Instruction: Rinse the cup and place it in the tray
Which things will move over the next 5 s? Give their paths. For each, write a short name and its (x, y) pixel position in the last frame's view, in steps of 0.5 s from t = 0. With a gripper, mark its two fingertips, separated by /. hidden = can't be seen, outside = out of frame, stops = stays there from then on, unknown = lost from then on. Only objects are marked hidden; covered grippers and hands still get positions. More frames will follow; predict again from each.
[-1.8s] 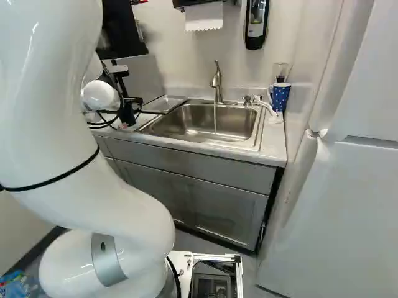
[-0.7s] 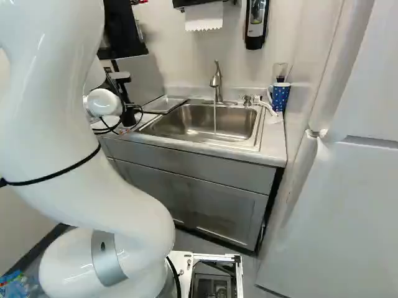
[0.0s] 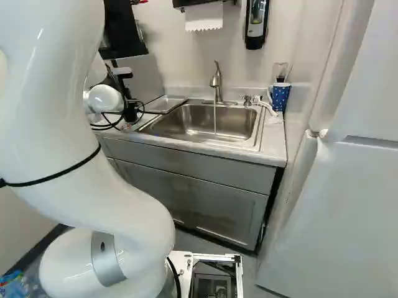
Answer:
black cup: (128, 107) (136, 101) (144, 95) (153, 93) (162, 92) (172, 93) (181, 96) (189, 99) (197, 102) (205, 106) (213, 107)
black robot gripper: (121, 105)/(136, 104) (128, 98)/(144, 97) (136, 93)/(152, 92) (145, 90)/(161, 90) (155, 89)/(171, 89) (165, 90)/(181, 90) (174, 93)/(190, 93) (182, 97)/(198, 97) (190, 100)/(206, 101) (198, 104)/(213, 104) (206, 105)/(221, 106)

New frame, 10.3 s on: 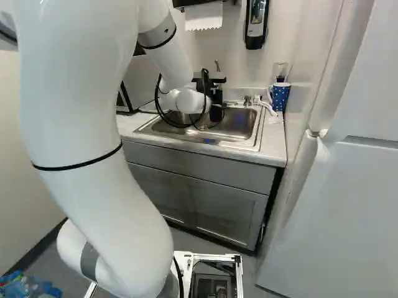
black cup: (216, 106) (216, 106) (216, 106) (216, 106) (216, 106) (211, 106) (205, 106) (197, 101) (189, 96) (181, 91) (177, 88)
black robot gripper: (209, 104)/(224, 105) (209, 104)/(224, 105) (209, 104)/(224, 105) (209, 104)/(224, 105) (209, 104)/(224, 105) (204, 105)/(219, 105) (198, 105)/(213, 106) (190, 100)/(205, 100) (182, 95)/(197, 95) (174, 90)/(190, 90) (170, 87)/(186, 87)

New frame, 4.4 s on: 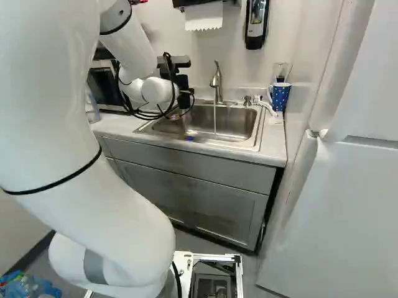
black cup: (182, 92) (178, 89) (174, 86) (172, 83) stops
black robot gripper: (175, 91)/(191, 91) (171, 87)/(187, 87) (167, 84)/(183, 84) (165, 81)/(181, 81) (165, 80)/(181, 83) (166, 79)/(180, 85) (167, 77)/(179, 88) (169, 76)/(177, 89) (171, 75)/(175, 90) (173, 74)/(173, 91) (175, 74)/(171, 90)

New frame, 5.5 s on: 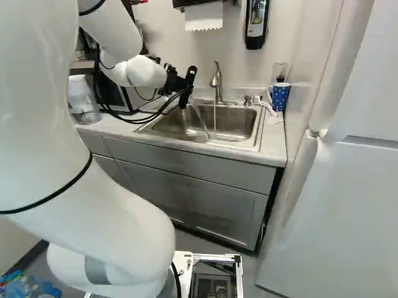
black robot gripper: (176, 74)/(169, 89) (176, 74)/(169, 89) (176, 74)/(169, 89) (176, 74)/(169, 89) (176, 74)/(169, 89) (174, 74)/(171, 90) (173, 74)/(173, 90) (171, 74)/(175, 91) (170, 75)/(176, 90) (168, 76)/(178, 89) (167, 77)/(180, 88)

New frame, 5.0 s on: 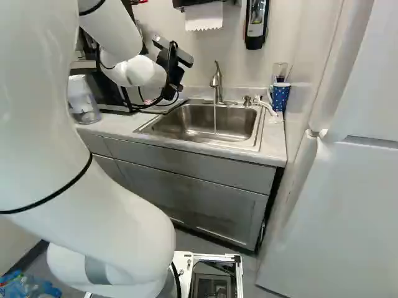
black cup: (172, 83) (172, 83) (172, 83) (171, 83) (170, 82) (166, 80) (161, 79) (161, 80) (163, 86) (164, 90) (165, 92)
black robot gripper: (167, 77)/(180, 88) (166, 79)/(180, 84) (165, 81)/(181, 82) (164, 81)/(180, 80) (162, 80)/(178, 79) (158, 79)/(174, 78) (155, 77)/(170, 77) (154, 78)/(169, 78) (156, 84)/(171, 83) (158, 89)/(172, 88) (159, 91)/(173, 91)

